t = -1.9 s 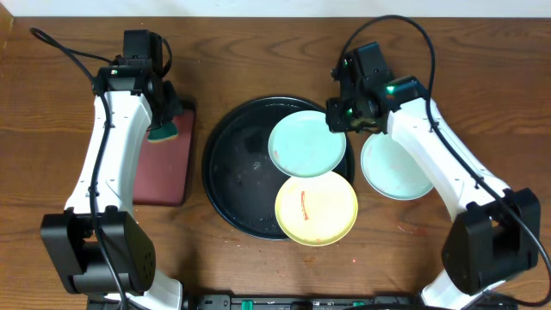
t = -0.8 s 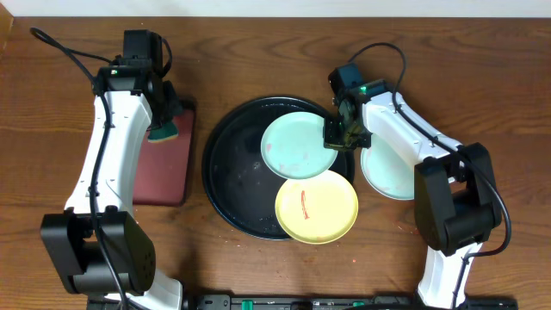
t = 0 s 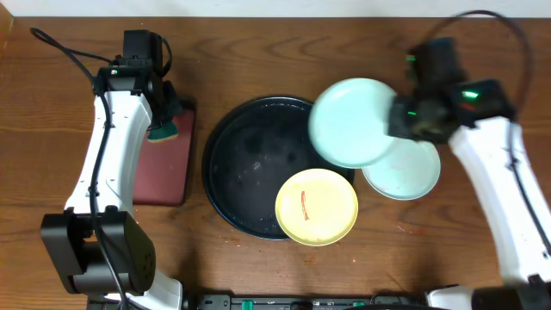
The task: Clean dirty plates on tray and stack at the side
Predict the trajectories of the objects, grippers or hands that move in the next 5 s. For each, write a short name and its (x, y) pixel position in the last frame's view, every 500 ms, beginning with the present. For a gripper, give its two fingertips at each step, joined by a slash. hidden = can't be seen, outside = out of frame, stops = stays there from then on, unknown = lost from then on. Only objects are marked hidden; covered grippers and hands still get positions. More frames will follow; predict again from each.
mint green plate: (355, 122) (393, 147) (404, 159) (399, 161) stops
yellow plate: (316, 208) (316, 208) (316, 208) (316, 208) (313, 202) (298, 175) (286, 161) (282, 163) stops
green and yellow sponge: (162, 128) (162, 128) (162, 128) (162, 128) (162, 128) (162, 128) (162, 128) (178, 128) (198, 128) (205, 129) (212, 130)
robot's left gripper: (155, 113)/(157, 112) (155, 113)/(157, 112) (155, 113)/(157, 112) (155, 113)/(157, 112) (155, 113)/(157, 112) (155, 113)/(157, 112) (155, 113)/(157, 112) (170, 112)/(173, 112) (204, 113)/(206, 113) (208, 118)/(211, 118) (210, 116)/(212, 116)
robot's right gripper: (408, 127)/(408, 127) (458, 159)/(458, 159) (427, 165)/(442, 171) (363, 178)/(384, 182) (348, 202)/(363, 202) (349, 194)/(349, 194) (320, 150)/(320, 150) (308, 148)/(315, 148) (311, 155)/(316, 156) (308, 159)/(314, 160) (308, 154)/(317, 155)

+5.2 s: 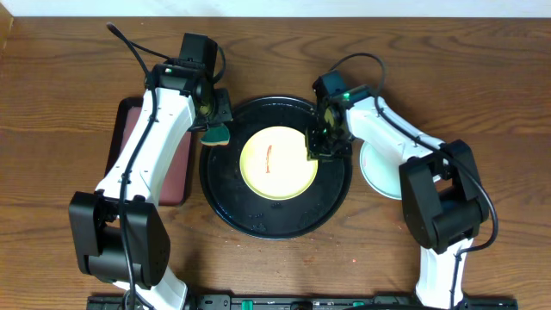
yellow plate: (278, 163) (273, 163) (272, 164) (271, 164) (270, 164) (269, 164) (270, 164) (270, 164) (262, 163) (263, 148) (281, 127)
green and yellow sponge: (215, 131) (223, 135) (242, 150) (261, 165) (257, 164) (244, 160) (265, 168) (245, 152) (187, 126) (163, 129) (163, 129)
robot's left gripper: (213, 117)/(215, 117) (219, 120)/(221, 120) (245, 142)/(247, 142) (261, 155)/(263, 155) (273, 156)/(275, 157) (239, 150)/(241, 151) (280, 171)/(282, 172) (242, 142)/(244, 142) (182, 112)/(184, 112) (156, 116)/(158, 115) (156, 116)/(158, 116)
robot's right gripper: (309, 158)/(318, 159) (308, 160)/(309, 160) (308, 160)/(308, 160) (308, 160)/(308, 160) (308, 160)/(308, 160) (306, 159)/(306, 159) (307, 161)/(307, 161) (307, 160)/(307, 160) (297, 158)/(297, 158) (302, 141)/(302, 141) (320, 123)/(320, 123)

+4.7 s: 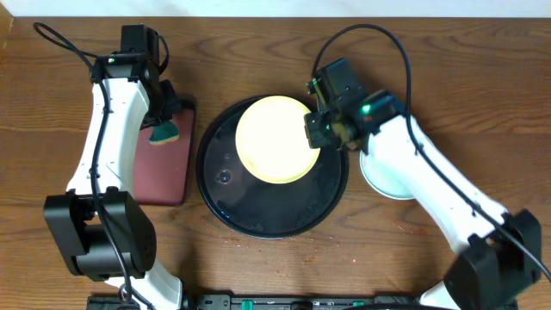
yellow plate: (278, 139) (282, 119) (302, 109) (338, 126) (375, 142) (397, 157) stops
green and yellow sponge: (163, 129) (163, 129) (163, 129) (162, 129) (162, 129) (149, 129) (138, 135) (152, 149) stops
robot's left gripper: (156, 116)/(158, 115) (156, 116)/(158, 116) (156, 116)/(158, 116) (156, 116)/(158, 116) (156, 116)/(158, 116) (148, 116)/(151, 115) (132, 123)/(134, 122) (145, 141)/(155, 140) (138, 146)/(167, 140) stops
robot's right gripper: (317, 130)/(317, 130) (314, 121)/(314, 121) (324, 111)/(324, 111) (318, 131)/(318, 131) (410, 141)/(410, 141) (438, 157)/(449, 161) (393, 126)/(434, 132) (379, 124)/(421, 128) (376, 120)/(418, 124) (390, 95)/(437, 102) (428, 99)/(487, 105)

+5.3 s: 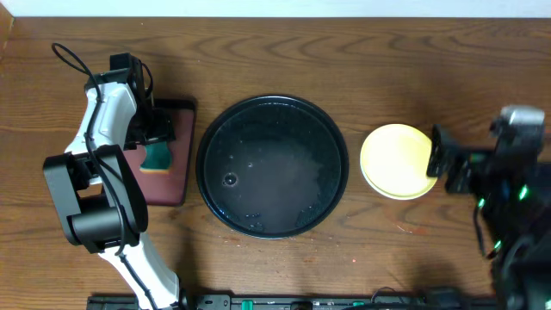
robot's left gripper: (137, 146)/(167, 140) (137, 146)/(167, 140) (137, 146)/(167, 140) (137, 146)/(167, 140) (137, 146)/(167, 140) (132, 117)/(162, 111) (122, 106)/(158, 100) (133, 161)/(169, 155) (146, 175)/(181, 173) stops
robot's right gripper: (433, 128)/(493, 129) (407, 167)/(457, 165) (394, 178)/(440, 174) stops

